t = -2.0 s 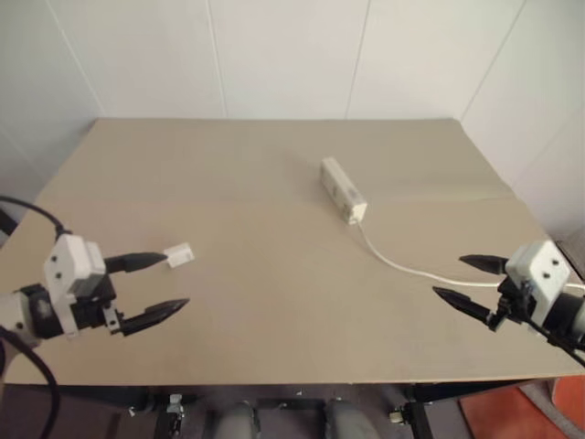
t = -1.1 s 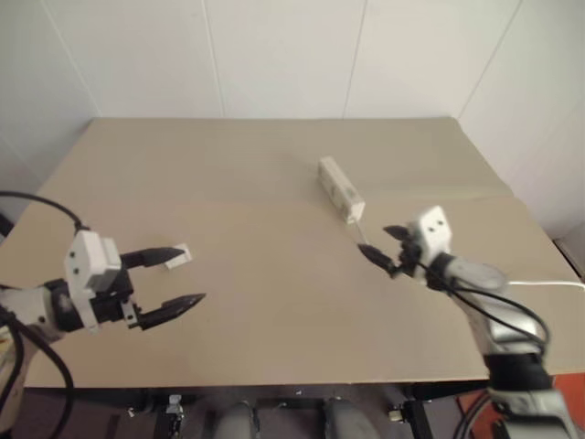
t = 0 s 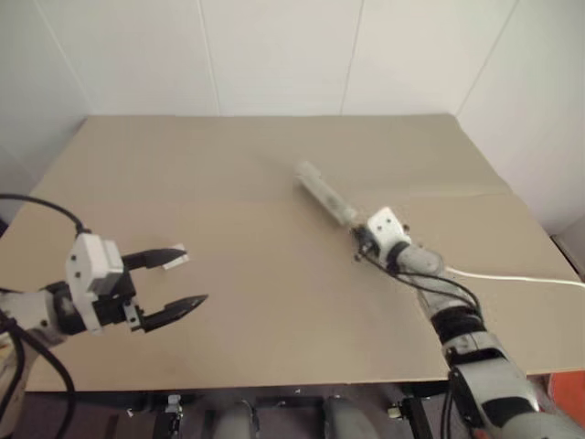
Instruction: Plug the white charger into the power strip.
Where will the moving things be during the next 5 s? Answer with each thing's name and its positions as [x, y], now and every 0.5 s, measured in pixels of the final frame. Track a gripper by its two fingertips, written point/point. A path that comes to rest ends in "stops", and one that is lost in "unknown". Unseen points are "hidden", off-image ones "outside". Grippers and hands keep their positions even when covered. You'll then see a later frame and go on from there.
white power strip: [326, 194] [318, 212] [310, 230] [313, 229] [312, 229] [309, 227] [290, 271] [275, 295] stops
left gripper: [187, 252]/[208, 294] [191, 251]/[212, 294] [196, 251]/[216, 294] [197, 249]/[217, 292] [197, 252]/[217, 294] [197, 252]/[216, 294] [177, 231]/[196, 277] [165, 211]/[169, 252] [172, 209]/[171, 244] [175, 230]/[180, 260] [173, 248]/[181, 275]
right gripper: [357, 224]/[351, 230] [360, 230]/[348, 248] [362, 236]/[346, 266] [339, 220]/[315, 239] [343, 230]/[316, 247] [340, 230]/[314, 247] [327, 257]/[315, 293] [308, 276]/[303, 314] stops

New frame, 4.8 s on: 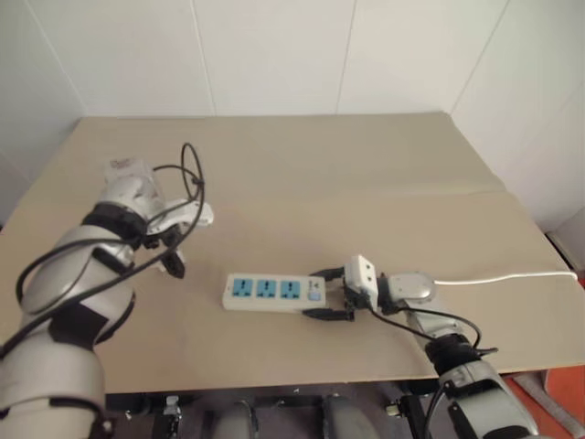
white power strip: [274, 294] [276, 293] [277, 294] [277, 299] [277, 305] stops
white charger: [168, 260] [169, 259] [242, 219] [290, 221] [295, 271] [294, 292] [295, 296] [294, 298] [294, 300] stops
left gripper: [174, 247]/[182, 278] [171, 249]/[180, 270] [247, 206]/[255, 225] [296, 206]/[304, 224] [300, 256]/[309, 276] [299, 279]/[307, 299] [301, 283]/[307, 303] [300, 285]/[306, 305] [295, 288]/[301, 309] [289, 290]/[294, 314] [283, 293]/[287, 319]
right gripper: [308, 275]/[302, 312] [310, 276]/[302, 313] [311, 277]/[303, 314] [311, 281]/[304, 318] [311, 285]/[304, 322] stops

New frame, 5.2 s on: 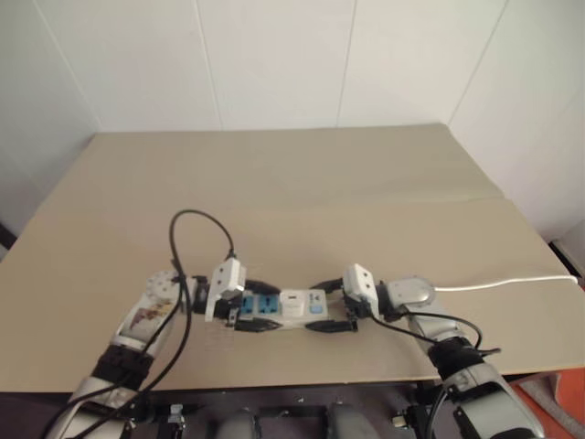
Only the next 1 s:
left gripper: [282, 291]/[283, 326] [237, 268]/[232, 309] [187, 271]/[184, 314]
right gripper: [309, 288]/[304, 327] [314, 286]/[310, 326] [404, 265]/[395, 304]

